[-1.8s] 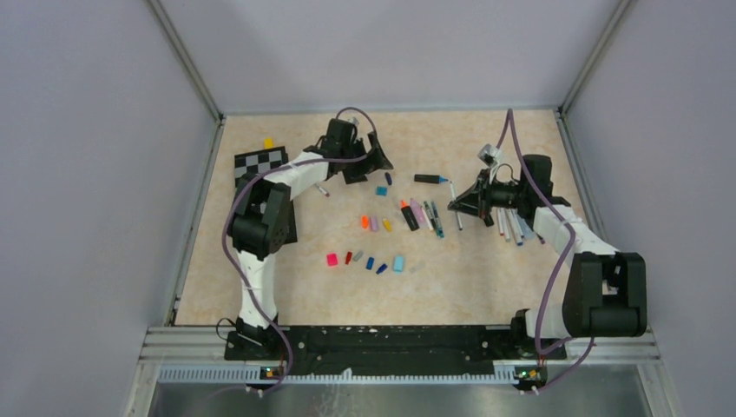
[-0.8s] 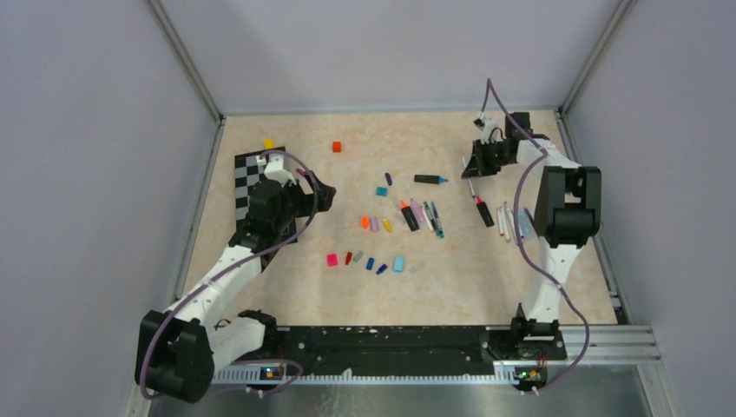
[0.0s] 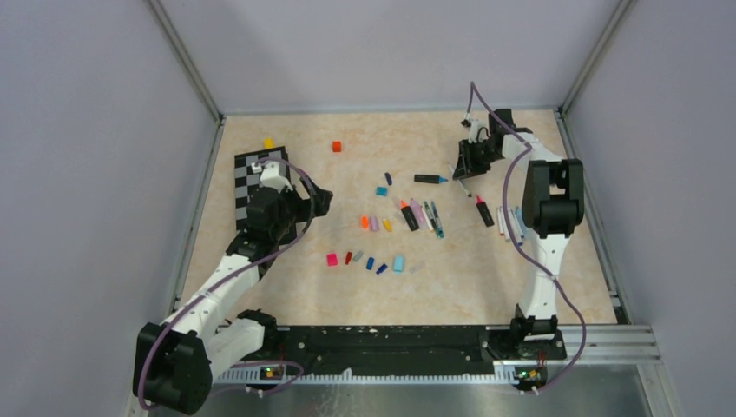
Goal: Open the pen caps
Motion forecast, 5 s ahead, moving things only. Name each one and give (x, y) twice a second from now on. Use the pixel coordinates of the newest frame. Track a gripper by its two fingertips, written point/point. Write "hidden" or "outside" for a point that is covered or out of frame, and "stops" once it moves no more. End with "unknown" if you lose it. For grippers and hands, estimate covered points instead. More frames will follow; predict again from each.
white pen with magenta tip: hidden hidden hidden (315, 182) (315, 182) (314, 184) (314, 187) (313, 190) (336, 185) (372, 181) (392, 183)
magenta pen cap: hidden hidden hidden hidden hidden hidden hidden hidden (335, 165) (371, 158) (391, 160)
robot's left gripper: (304, 198)/(330, 193) (308, 202)/(333, 196) (308, 195)/(334, 184) (317, 184)/(328, 178) (317, 187)/(326, 183) (313, 186)/(320, 183) (311, 185)/(313, 185) (312, 189)/(312, 189) (330, 184)/(330, 184) (367, 182)/(367, 182) (395, 184)/(395, 184)
robot's right gripper: (454, 178)/(458, 178) (456, 170)/(460, 169) (454, 190)/(457, 188) (458, 190)/(461, 188) (458, 190)/(461, 188) (458, 190)/(461, 188) (459, 189)/(462, 187) (459, 189)/(462, 187) (457, 189)/(459, 186) (438, 193)/(439, 186) (412, 202)/(413, 192)

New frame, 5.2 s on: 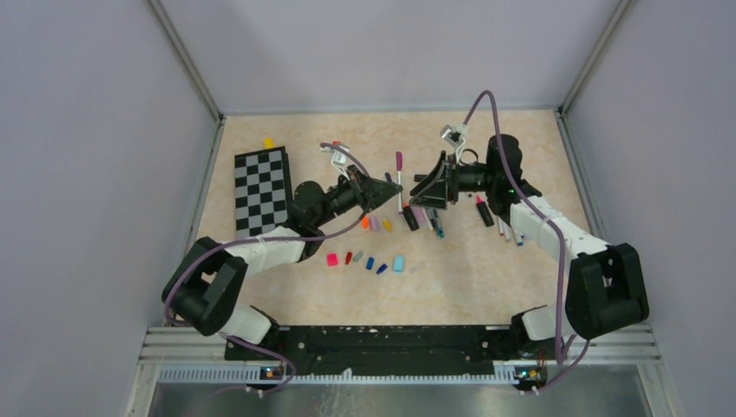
white pen with magenta tip: (399, 184) (405, 183) (406, 188) (406, 195) (405, 199) (403, 202) (403, 203) (403, 201) (415, 204) (444, 194) (474, 169)
magenta pen cap: (399, 161) (404, 160) (404, 167) (403, 175) (402, 181) (400, 182) (398, 182) (398, 169) (380, 134) (357, 117) (353, 157)
robot's left gripper: (401, 186)/(401, 186) (407, 186)/(407, 186) (407, 185)/(409, 186) (393, 173)/(405, 189) (399, 180)/(400, 188) (401, 178)/(401, 184) (405, 179)/(404, 182) (408, 182)/(408, 182) (360, 74)/(360, 74) (359, 113)/(359, 113) (360, 156)/(360, 156)
robot's right gripper: (408, 201)/(409, 193) (400, 203)/(401, 198) (399, 201)/(399, 201) (402, 216)/(402, 215) (402, 219)/(402, 219) (400, 223)/(400, 223) (399, 222)/(399, 222) (399, 223)/(399, 223) (405, 246)/(405, 245) (438, 210)/(438, 210) (475, 182)/(475, 182)

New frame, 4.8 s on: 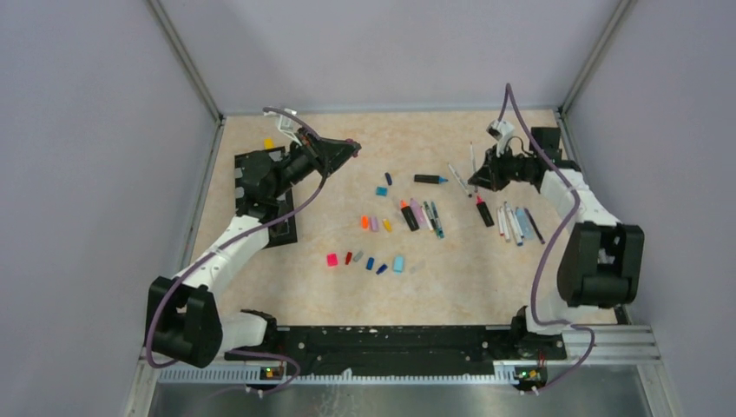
white pen with magenta tip: (474, 168) (475, 170) (472, 174) (465, 181) stops
magenta pen cap: (353, 147) (354, 175) (354, 179) (355, 179) (360, 185) (374, 189) (391, 178) (403, 171) (403, 171) (403, 173) (397, 173)
robot's left gripper: (359, 143)/(359, 143) (360, 171)/(360, 171) (359, 175)/(359, 175) (359, 176)/(359, 176) (365, 182)/(365, 182) (380, 188)/(380, 188) (400, 175)/(400, 175) (402, 167)/(402, 167) (401, 171)/(401, 171) (398, 170)/(404, 170) (389, 163)/(399, 164)
robot's right gripper: (470, 181)/(470, 180) (476, 186)/(476, 186) (473, 188)/(476, 187) (472, 188)/(476, 187) (472, 187)/(476, 186) (473, 180)/(478, 178) (474, 191)/(478, 189) (478, 187)/(482, 184) (477, 186)/(482, 184) (477, 186)/(482, 184) (485, 185)/(491, 182)

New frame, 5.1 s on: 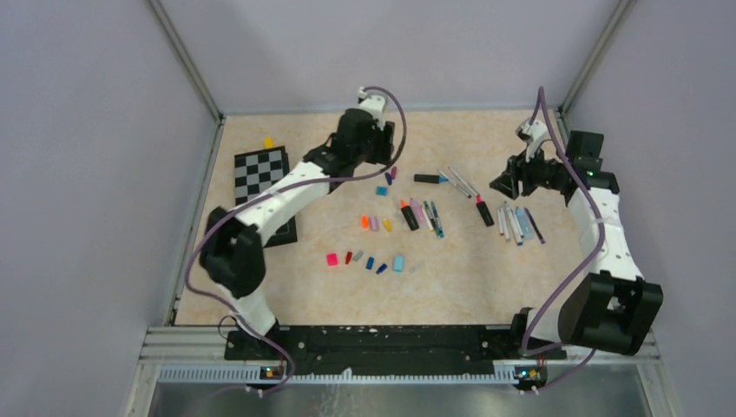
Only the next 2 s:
robot's left gripper: (373, 145)/(393, 149) (287, 139)/(317, 140) (274, 148)/(305, 149) (274, 148)/(305, 148) (283, 140)/(312, 141)
robot's right gripper: (491, 184)/(502, 175) (511, 147)/(544, 129) (525, 138)/(563, 129) (529, 136)/(568, 131) (529, 140)/(567, 135)

